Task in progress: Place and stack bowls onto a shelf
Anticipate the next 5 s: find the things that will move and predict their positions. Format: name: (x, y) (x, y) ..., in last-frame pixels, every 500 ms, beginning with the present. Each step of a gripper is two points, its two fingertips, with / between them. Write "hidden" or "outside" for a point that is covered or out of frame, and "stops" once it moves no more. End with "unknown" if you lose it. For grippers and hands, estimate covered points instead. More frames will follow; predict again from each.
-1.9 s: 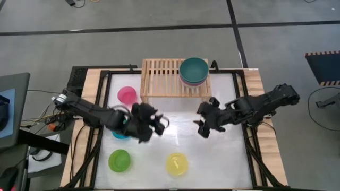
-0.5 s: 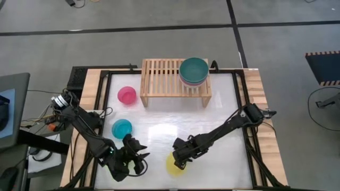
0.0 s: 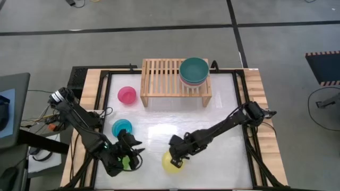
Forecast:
yellow bowl: (173, 162) (156, 132) (151, 93) (158, 63) (160, 69) (159, 77) (159, 76) stops
robot's left gripper: (143, 143)/(146, 149) (136, 124)/(139, 129) (136, 110)/(139, 114) (135, 90)/(140, 92) (142, 80)/(146, 83) (144, 77)/(148, 79) (144, 77)/(148, 79) (134, 75)/(138, 78) (122, 80)/(126, 81) (117, 85)/(122, 85) (118, 89)/(123, 89)
robot's right gripper: (176, 153)/(176, 152) (160, 123)/(160, 123) (154, 82)/(155, 81) (160, 54)/(160, 53) (159, 60)/(159, 60) (157, 67)/(157, 67) (157, 67)/(157, 63) (154, 54)/(157, 47) (164, 51)/(168, 45) (169, 57)/(173, 51) (169, 62)/(172, 56)

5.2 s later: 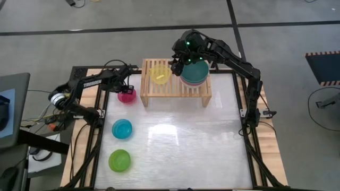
pink bowl: (127, 95) (129, 93) (126, 76) (147, 62) (158, 66) (158, 71) (159, 73) stops
robot's left gripper: (119, 91)/(123, 92) (121, 92)/(122, 92) (118, 74)/(118, 74) (139, 57)/(139, 57) (151, 60)/(151, 60) (152, 65)/(152, 65) (153, 66)/(154, 67) (150, 59)/(153, 61) (134, 59)/(139, 61) (126, 87)/(129, 90) (122, 104)/(124, 108)
robot's right gripper: (169, 64)/(173, 58) (171, 65)/(175, 59) (179, 60)/(183, 55) (193, 54)/(198, 50) (198, 58)/(204, 53) (198, 58)/(205, 53) (197, 60)/(203, 55) (197, 62)/(203, 57) (181, 70)/(185, 64) (151, 99)/(154, 92) (133, 127)/(138, 124)

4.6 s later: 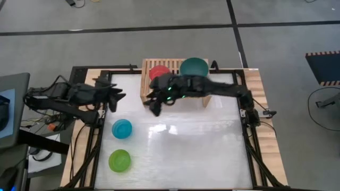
blue bowl: (122, 129) (122, 129) (122, 129) (122, 128) (125, 125) (133, 119) (141, 113) (148, 104) (154, 91) (159, 78) (162, 71)
robot's left gripper: (124, 90)/(126, 93) (122, 106)/(124, 110) (122, 108)/(124, 112) (122, 108)/(125, 112) (120, 110)/(123, 115) (116, 114)/(119, 118) (116, 114)/(120, 118) (121, 110)/(124, 114) (124, 104)/(128, 107) (126, 98)/(130, 100) (128, 94)/(133, 95)
robot's right gripper: (144, 104)/(147, 97) (133, 129)/(138, 126) (132, 126)/(136, 125) (130, 126)/(134, 125) (130, 128)/(136, 125) (138, 127)/(138, 127) (146, 125)/(146, 124) (157, 82)/(157, 81) (160, 58)/(160, 58) (162, 59)/(162, 58) (162, 61)/(162, 60)

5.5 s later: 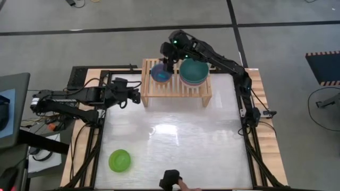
green bowl: (120, 161) (120, 161) (120, 161) (119, 160) (119, 157) (129, 138) (150, 96) (162, 67) (164, 70) (163, 72) (163, 73)
robot's left gripper: (134, 87)/(139, 89) (130, 113)/(133, 116) (121, 141)/(121, 144) (120, 145)/(120, 149) (119, 147)/(119, 150) (126, 140)/(126, 140) (147, 85)/(147, 85) (158, 60)/(158, 60) (158, 64)/(158, 64) (156, 66)/(158, 68) (145, 53)/(149, 57)
robot's right gripper: (159, 60)/(161, 53) (166, 46)/(170, 40) (164, 62)/(168, 56) (160, 87)/(165, 81) (163, 94)/(168, 88) (180, 77)/(186, 72) (198, 63)/(205, 58) (204, 62)/(211, 57) (212, 56)/(218, 51) (213, 56)/(220, 50) (206, 60)/(212, 54)

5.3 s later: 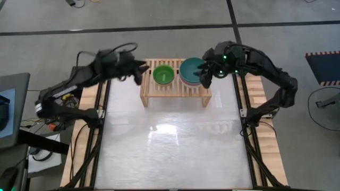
robot's left gripper: (146, 61)/(149, 65) (134, 75)/(134, 80) (136, 91)/(136, 94) (132, 107)/(132, 107) (130, 108)/(130, 108) (131, 110)/(131, 110) (132, 110)/(132, 110) (136, 118)/(136, 118) (134, 115)/(134, 115) stops
robot's right gripper: (194, 73)/(198, 67) (191, 82)/(191, 77) (200, 98)/(200, 98) (208, 107)/(208, 107) (216, 113)/(216, 113) (218, 117)/(218, 117) (217, 119)/(217, 119) (216, 120)/(216, 119) stops

